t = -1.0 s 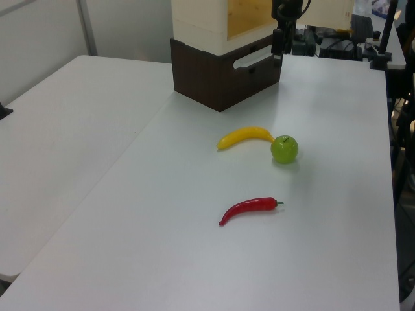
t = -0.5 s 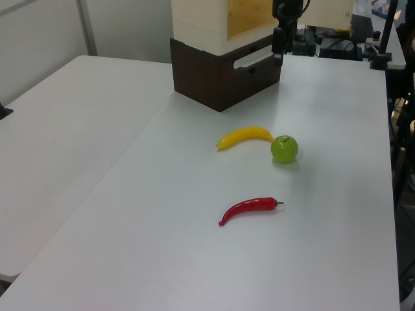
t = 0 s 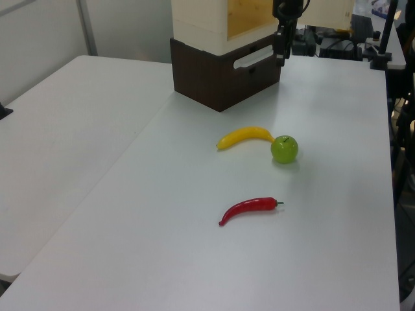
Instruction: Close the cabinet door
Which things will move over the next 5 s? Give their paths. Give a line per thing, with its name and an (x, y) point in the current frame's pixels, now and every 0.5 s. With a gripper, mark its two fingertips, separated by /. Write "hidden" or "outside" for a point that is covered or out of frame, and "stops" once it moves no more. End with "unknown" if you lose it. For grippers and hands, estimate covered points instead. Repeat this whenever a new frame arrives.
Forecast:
cream cabinet door with orange handle: (315, 12) (315, 12) (315, 12) (315, 12) (315, 12) (315, 12) (314, 12) (309, 14) (282, 18) (257, 19) (254, 18)
gripper: (285, 58)/(280, 66) (283, 59)/(283, 59) (288, 32)/(287, 32) outside outside outside outside outside (292, 1)/(291, 1) (255, 1)/(255, 1) (249, 8)/(248, 8)

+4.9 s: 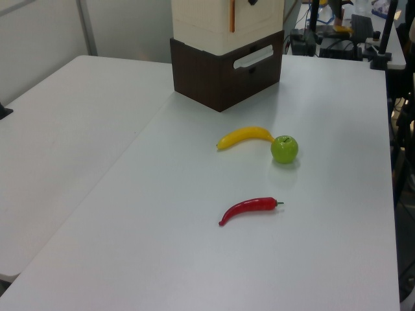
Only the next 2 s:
gripper: (250, 3)/(250, 4) (250, 34)/(250, 34) (270, 54)/(270, 54) (282, 65)/(282, 67) (288, 52)/(281, 66)

